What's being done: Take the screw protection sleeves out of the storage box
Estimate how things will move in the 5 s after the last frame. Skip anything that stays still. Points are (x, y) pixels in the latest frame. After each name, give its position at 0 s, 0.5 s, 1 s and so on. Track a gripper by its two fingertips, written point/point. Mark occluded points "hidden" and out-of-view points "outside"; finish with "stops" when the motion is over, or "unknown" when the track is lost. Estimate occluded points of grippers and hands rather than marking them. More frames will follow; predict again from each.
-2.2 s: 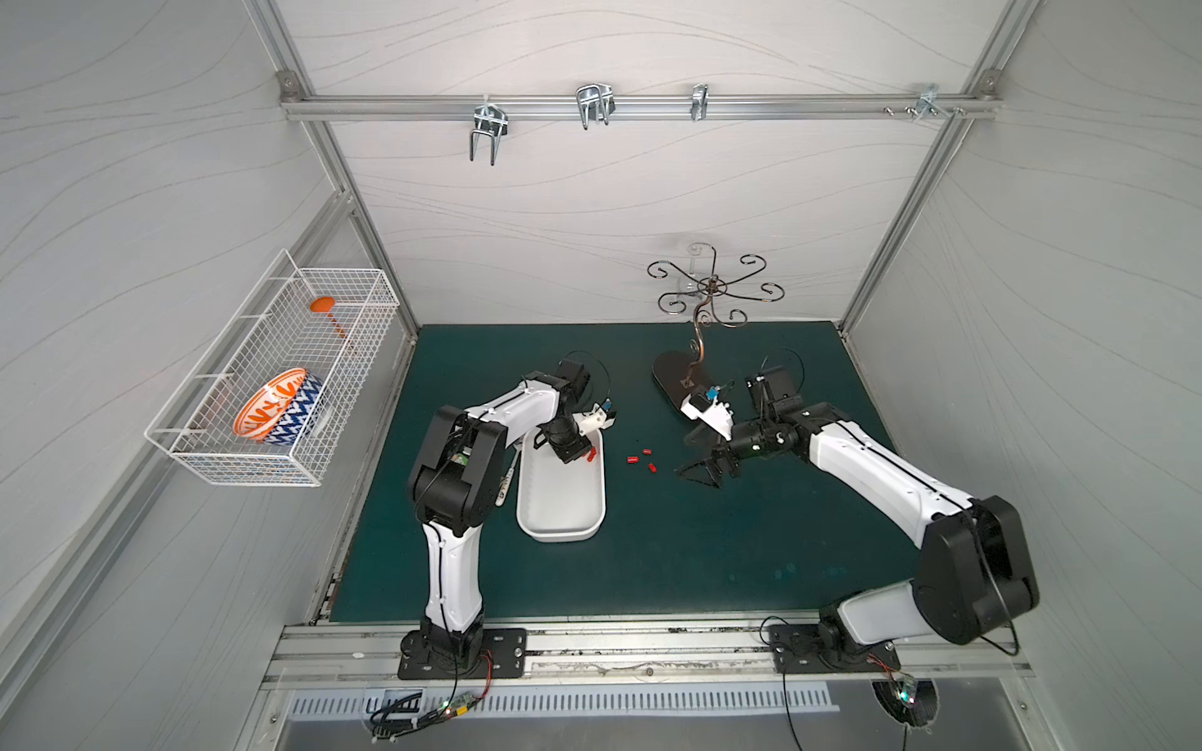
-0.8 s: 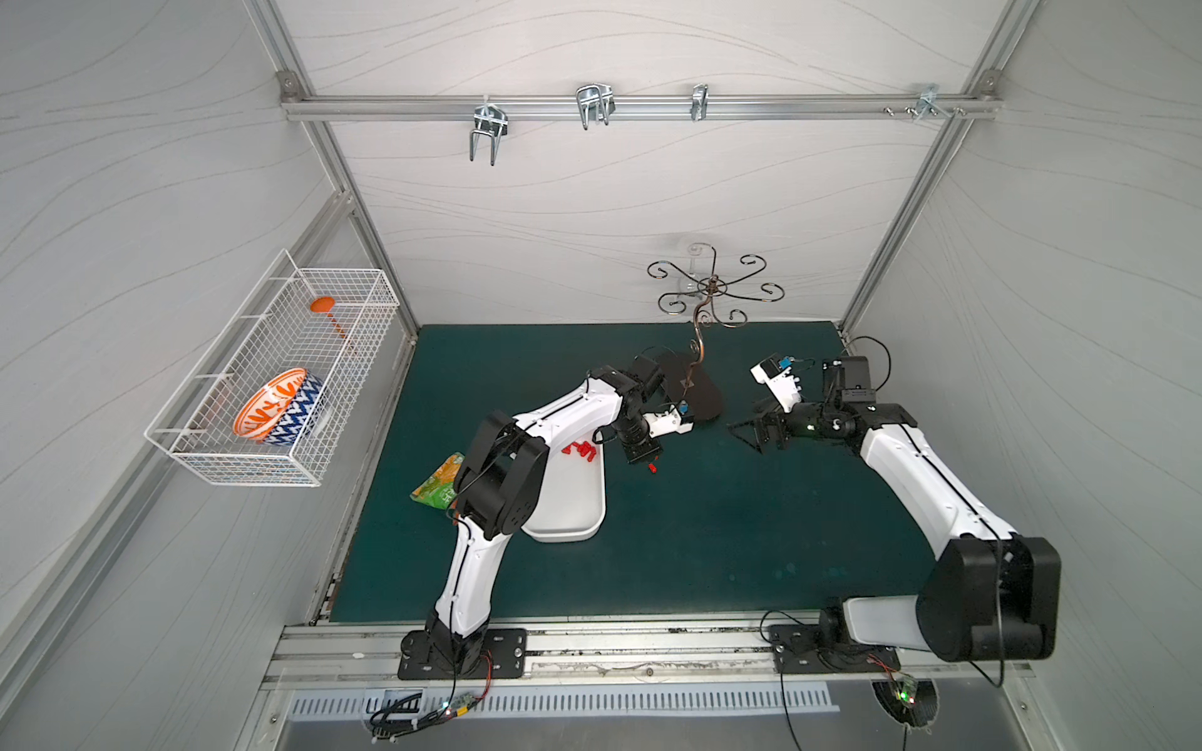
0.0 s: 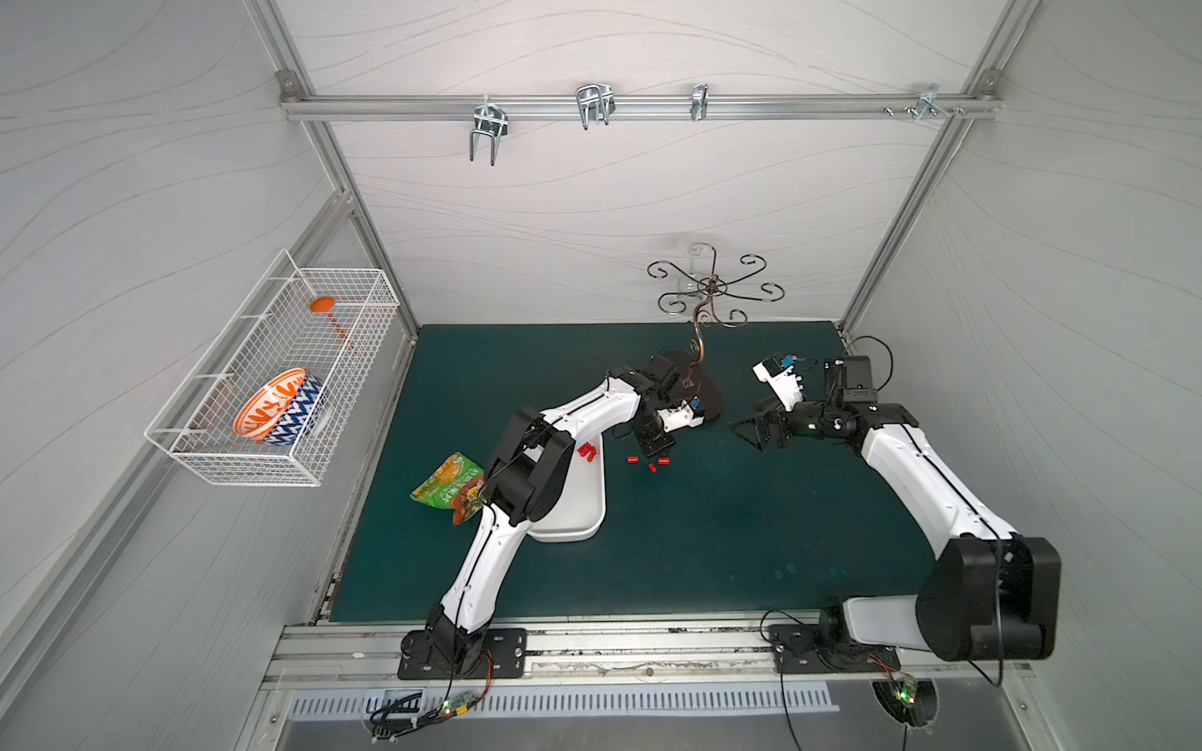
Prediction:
left gripper: (655, 454)/(667, 449) (624, 451)/(635, 445) (548, 467)/(560, 462) (554, 460)/(565, 456) (558, 454)/(566, 451) (561, 454)/(566, 452) (560, 457)/(565, 454) (568, 457)/(572, 453) (606, 445)/(609, 441) (625, 460)/(630, 457) (635, 469)/(642, 467)
right gripper: (731, 428)/(738, 422) (723, 430)/(731, 424) (672, 464)/(682, 434) (648, 486)/(655, 469) (659, 475)/(667, 449) (667, 466)/(676, 438) (674, 458)/(683, 440) (686, 450)/(695, 440) (714, 440)/(723, 434) (727, 430)/(737, 425) (736, 424)/(745, 418)

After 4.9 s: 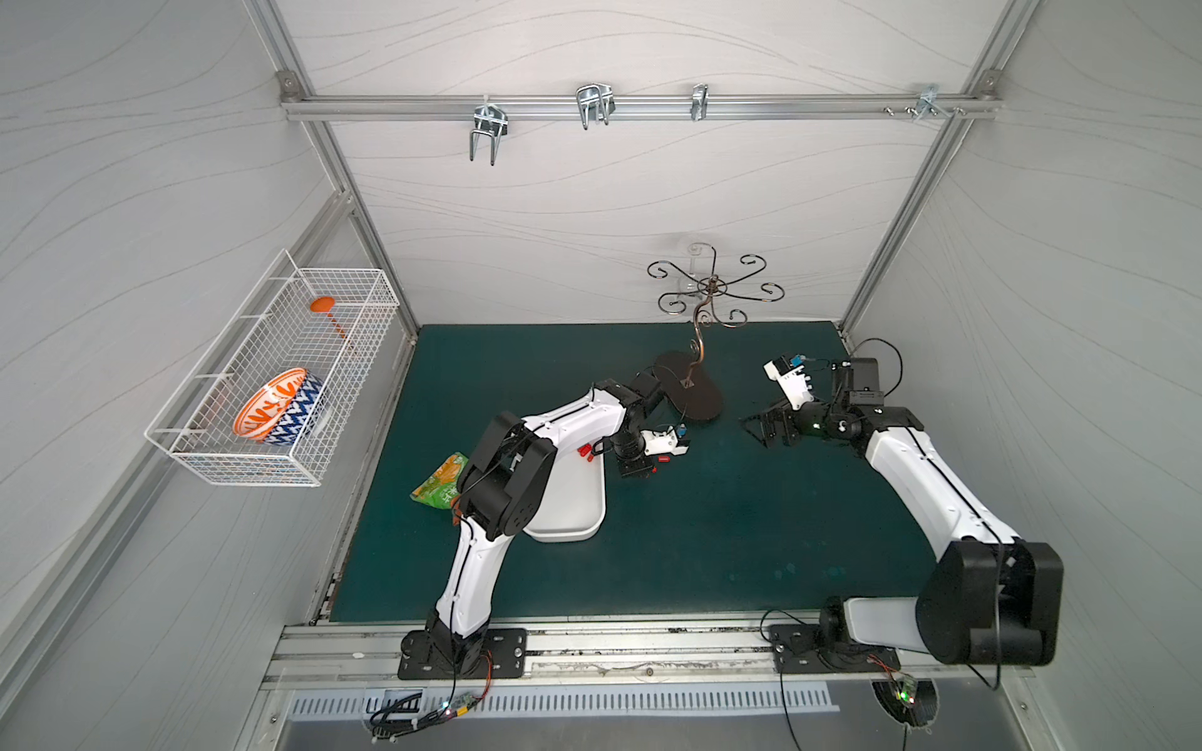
left gripper: (640, 471)/(646, 469) (615, 462)/(626, 458) (557, 473)/(568, 466) (533, 475)/(545, 467) (544, 466)/(555, 459) (560, 455)/(570, 450) (567, 451)/(574, 447) (566, 451)/(572, 447) (561, 452)/(570, 447) (566, 452)/(574, 449) (571, 452)/(577, 451)
right gripper: (738, 422)/(748, 417) (729, 429)/(737, 423) (658, 461)/(665, 449) (623, 476)/(630, 461) (643, 466)/(650, 454) (686, 449)/(693, 442) stops

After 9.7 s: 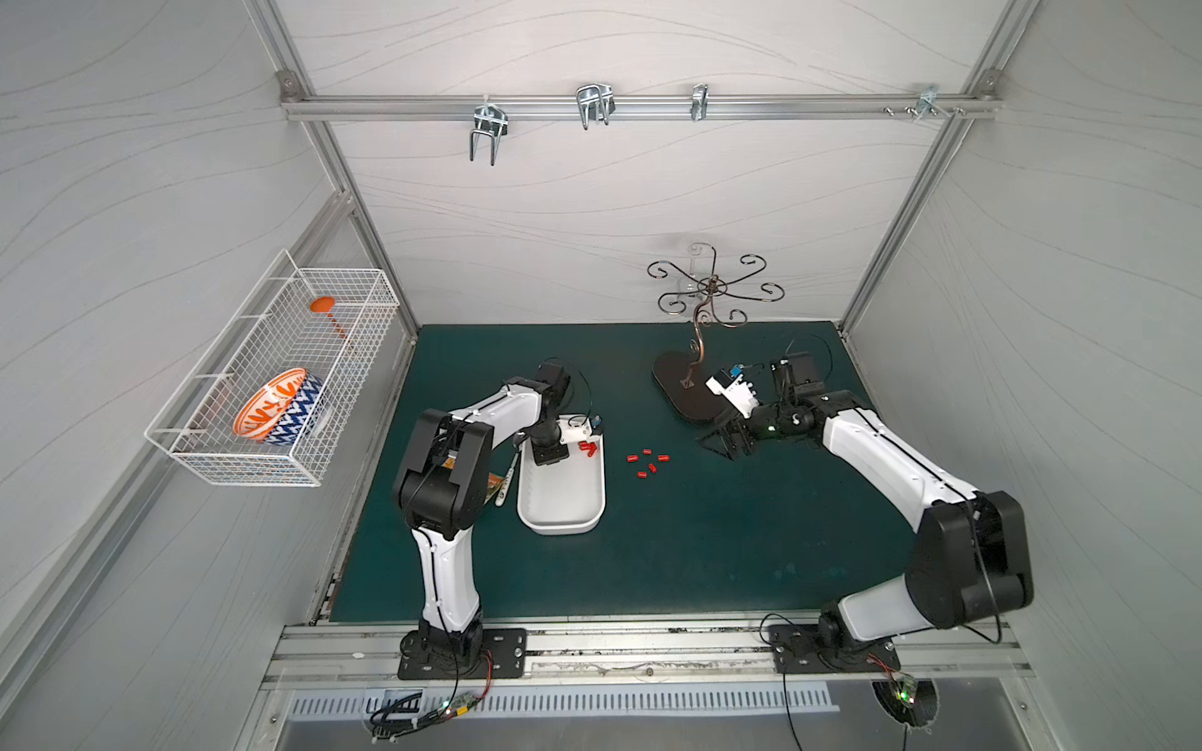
left gripper: (558, 454)/(562, 452) (582, 449)/(585, 446) (613, 449)/(617, 446) (640, 450)/(645, 448) (635, 441)/(643, 438) (613, 445)/(625, 440) (579, 453)/(590, 446) (575, 463)/(585, 455) (583, 461)/(591, 454) stops
right gripper: (699, 443)/(706, 436) (709, 435)/(716, 429) (724, 425)/(732, 420) (733, 427)/(743, 424) (724, 446)/(733, 444) (716, 453)/(725, 439) (702, 458)/(712, 428) stops

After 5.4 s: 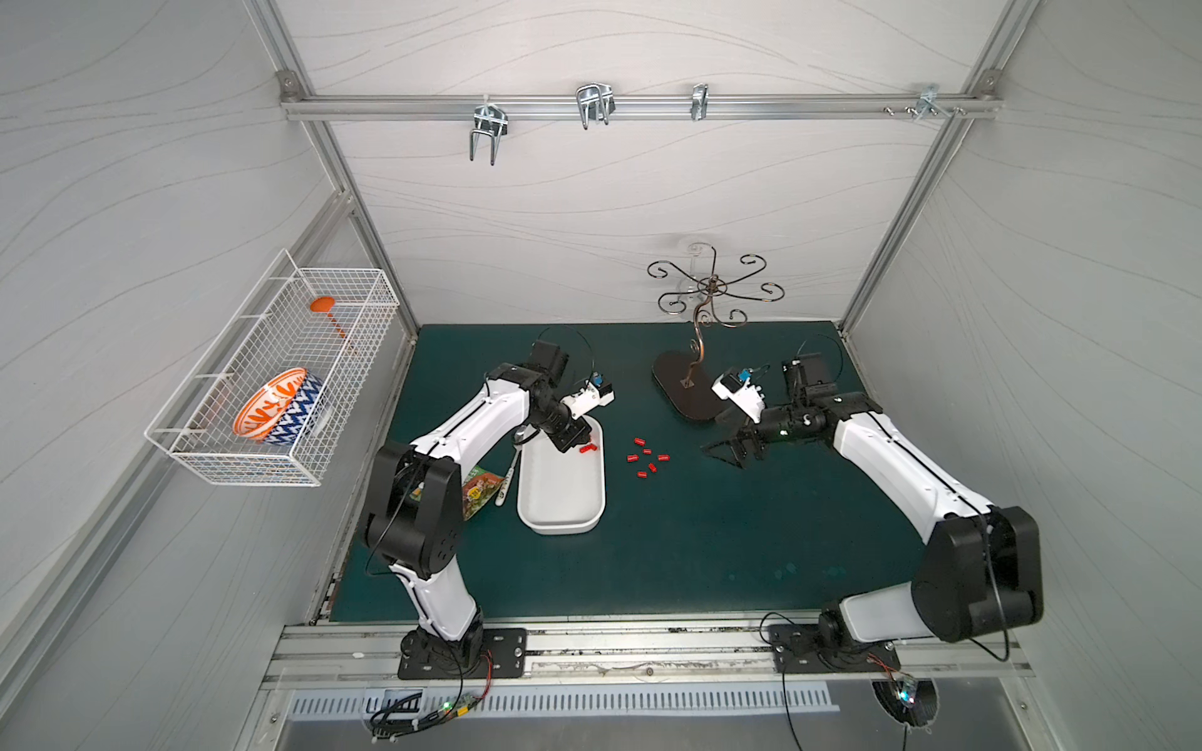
left gripper: (575, 447)/(579, 443) (616, 469)/(620, 466) (630, 473)/(637, 470) (616, 469)/(627, 465) (571, 463)/(583, 457) (572, 465)/(583, 458) (580, 459)/(588, 453) (583, 452)/(587, 448) (593, 458)/(597, 454) (639, 478)/(645, 476) (649, 480)/(656, 478)
right gripper: (704, 451)/(714, 424) (719, 433)/(728, 427) (724, 426)/(733, 422) (724, 427)/(733, 424) (718, 431)/(728, 428) (719, 432)/(728, 428) (723, 430)/(731, 426) (727, 428)/(734, 424) (728, 428)/(736, 423) (734, 425)/(743, 420) (739, 423)/(747, 419)

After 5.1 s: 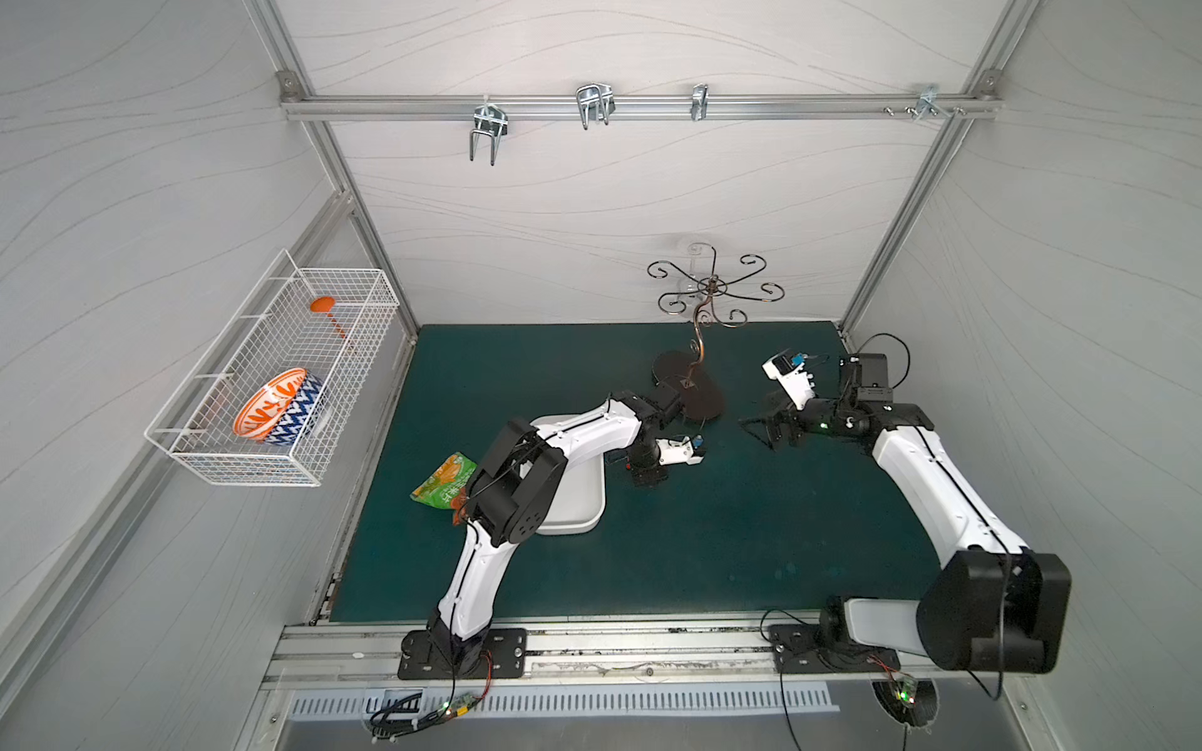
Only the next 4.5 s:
left gripper: (650, 481)/(657, 479) (627, 464)/(639, 460) (548, 475)/(559, 469) (553, 466)/(564, 464) (564, 449)/(573, 452) (573, 450)/(581, 454) (575, 453)/(580, 456) (570, 459)/(574, 459) (562, 466)/(568, 464) (593, 467)/(599, 466)
right gripper: (740, 422)/(748, 419) (740, 424)/(748, 419) (671, 450)/(680, 444) (656, 467)/(665, 461) (649, 477)/(658, 472) (658, 472)/(667, 468) (659, 471)/(669, 467) (667, 462)/(677, 456) (681, 447)/(690, 440) (708, 443)/(717, 437)

